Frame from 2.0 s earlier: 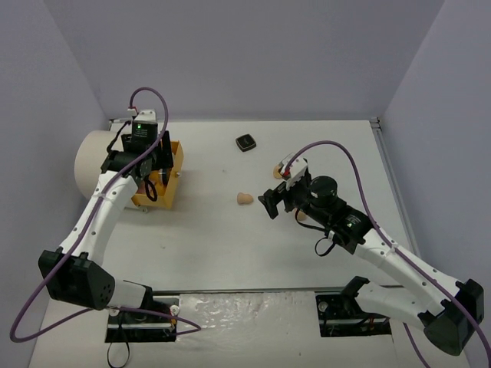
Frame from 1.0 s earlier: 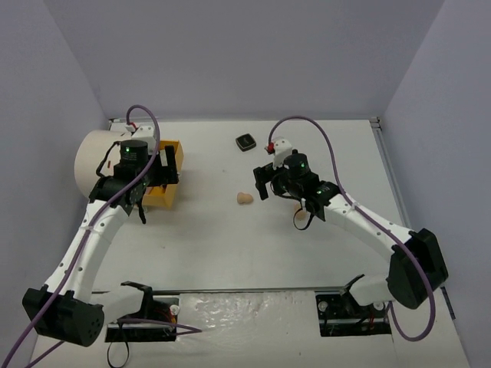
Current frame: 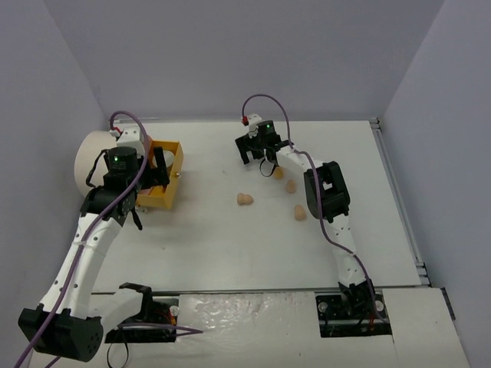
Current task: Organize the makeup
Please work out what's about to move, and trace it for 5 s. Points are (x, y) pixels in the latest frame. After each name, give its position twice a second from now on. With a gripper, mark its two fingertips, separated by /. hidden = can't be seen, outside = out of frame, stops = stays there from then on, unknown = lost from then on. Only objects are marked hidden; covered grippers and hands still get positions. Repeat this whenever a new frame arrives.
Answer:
black square compact: (245, 143) (245, 143) (245, 143) (230, 160) (215, 172) (216, 176) (220, 179) (214, 178) (187, 168) (163, 163) (157, 163)
robot's left gripper: (131, 173)/(163, 169) (132, 173)/(164, 169) (131, 174)/(163, 169) (138, 173)/(169, 169) (160, 164)/(187, 160) (189, 174)/(212, 169) (209, 178)/(220, 176) (217, 176)/(222, 175) (188, 167)/(194, 167) (155, 157)/(161, 156) (155, 157)/(161, 157)
robot's right gripper: (242, 157)/(261, 147) (237, 153)/(256, 143) (241, 151)/(253, 144) (234, 173)/(247, 164) (213, 180)/(225, 165) (216, 195)/(226, 177) (218, 195)/(228, 177) (220, 196)/(231, 176) (230, 195)/(250, 169) (246, 200)/(268, 176) (250, 200)/(273, 177)

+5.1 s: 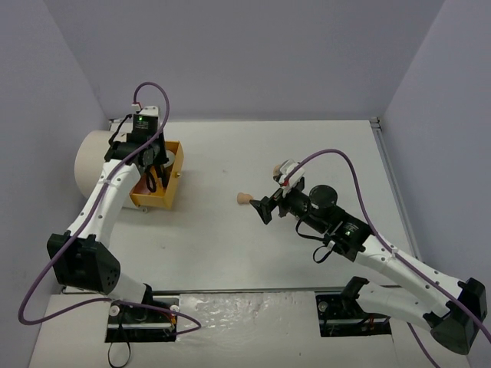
yellow drawer: (158, 175) (158, 175) (158, 175) (158, 175) (158, 175) (158, 175) (158, 175) (145, 174) (134, 173) (131, 173) hidden
cream rounded makeup organizer: (110, 166) (110, 166) (110, 166) (110, 166) (110, 166) (110, 166) (110, 166) (106, 166) (103, 165) (101, 164) (99, 163)
orange drawer: hidden hidden hidden hidden hidden hidden (140, 156) (134, 156) (131, 156) (128, 156) (125, 156)
robot's left gripper: (154, 158)/(160, 157) (146, 163)/(152, 162) (153, 154)/(159, 154) (154, 153)/(164, 154) (155, 139)/(178, 142) (185, 163)/(200, 164) (176, 178)/(191, 179) (161, 174)/(178, 174) (144, 170)/(168, 169) (140, 169)/(167, 168) (135, 175)/(162, 174)
robot's right gripper: (251, 200)/(273, 177) (253, 200)/(276, 178) (254, 201)/(277, 178) (256, 199)/(279, 177) (255, 201)/(278, 179) (256, 201)/(278, 180) (258, 203)/(280, 181) (260, 202)/(283, 181) stops

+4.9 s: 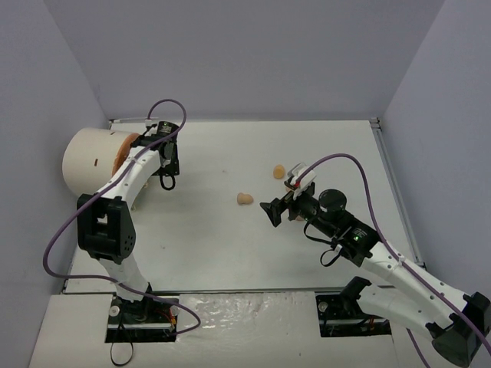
cream rounded makeup organizer: (100, 163) (97, 162) (94, 162) (91, 161) stops
orange drawer: (126, 156) (123, 156) (119, 156) (115, 156) stops
robot's left gripper: (137, 175)/(164, 175) (131, 173)/(158, 172) (129, 168)/(156, 167) (121, 169)/(149, 167) (120, 169)/(148, 166) (121, 156)/(152, 154) (109, 145)/(127, 149) (117, 147)/(127, 153) (113, 148)/(121, 153) stops

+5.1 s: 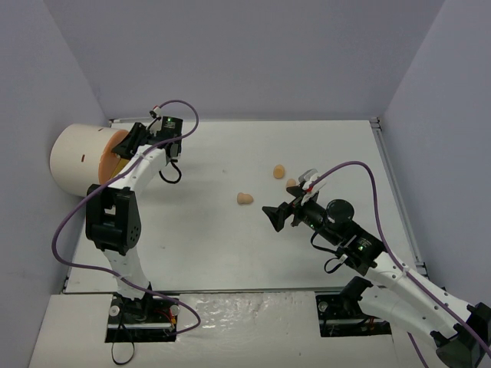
orange drawer: (114, 156) (115, 156) (118, 157) (125, 157) stops
beige gourd-shaped makeup sponge: (245, 199) (245, 199) (245, 199) (245, 199) (245, 199) (245, 199) (245, 199) (245, 199) (245, 199) (228, 178) (178, 143)
robot's left gripper: (112, 151)/(120, 155) (113, 154)/(119, 158) (119, 154)/(123, 157) (134, 155)/(138, 158) (139, 156)/(143, 159) (141, 149)/(157, 156) (192, 161)/(217, 165) (229, 191)/(248, 192) (235, 197)/(247, 197) (234, 185)/(236, 185) (130, 129)/(132, 128)
robot's right gripper: (264, 206)/(287, 188) (264, 206)/(287, 188) (264, 206)/(287, 188) (263, 206)/(287, 188) (263, 207)/(286, 188) (263, 207)/(286, 188) (278, 200)/(306, 191) (288, 199)/(316, 194) (291, 200)/(320, 195) stops

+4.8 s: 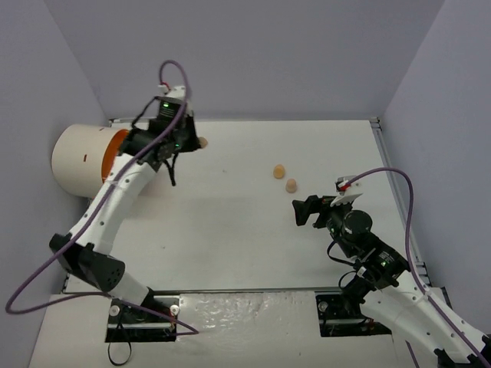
beige gourd-shaped makeup sponge: (200, 143) (144, 143) hidden (108, 162) hidden (108, 170) stops
beige makeup sponge: hidden hidden hidden (300, 212) (300, 212) (299, 212) (282, 203) (268, 203) (254, 202) (238, 197) (175, 168)
robot's left gripper: (192, 141)/(194, 141) (121, 140)/(123, 139) (115, 145)/(124, 141) (113, 146)/(132, 136) (156, 165)/(183, 161) (181, 203)/(206, 200) (200, 200)/(224, 198) (225, 195)/(248, 192) (245, 198)/(252, 196) (238, 191)/(241, 191) (130, 140)/(134, 138)
robot's right gripper: (293, 201)/(321, 196) (294, 202)/(322, 197) (294, 203)/(323, 198) (292, 205)/(320, 204) (290, 211)/(313, 212) (292, 214)/(305, 214) (280, 209)/(283, 209) (248, 205)/(251, 203) (248, 205)/(250, 203) (243, 212)/(265, 195) (263, 206)/(289, 192)

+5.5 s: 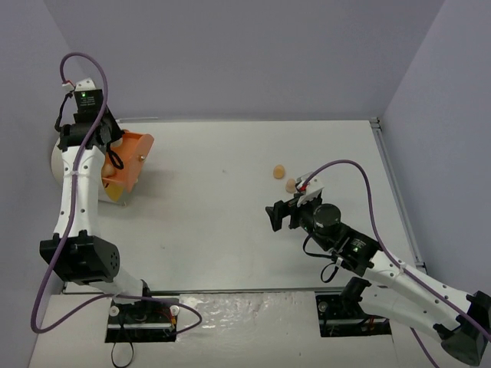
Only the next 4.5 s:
beige makeup sponge: (117, 141) (123, 148) (127, 152) hidden (127, 152) stops
beige makeup sponge: (291, 186) (291, 186) (291, 186) (291, 186) (290, 185) (276, 184) (247, 188) (241, 196) (239, 201) (238, 202)
robot's left gripper: (110, 135)/(113, 134) (108, 146)/(124, 139) (97, 142)/(123, 130) (145, 194)/(174, 190) (153, 206)/(180, 203) (167, 202)/(193, 201) (203, 190)/(226, 194) (223, 191)/(237, 201) (235, 200)/(242, 207) (233, 204)/(239, 212)
robot's right gripper: (266, 207)/(293, 194) (269, 206)/(296, 194) (287, 191)/(316, 187) (287, 184)/(309, 182) (286, 184)/(295, 183) (276, 174)/(278, 173) (247, 187)/(249, 185) (240, 196)/(240, 194) (237, 202)/(238, 200) (237, 203)/(238, 201)

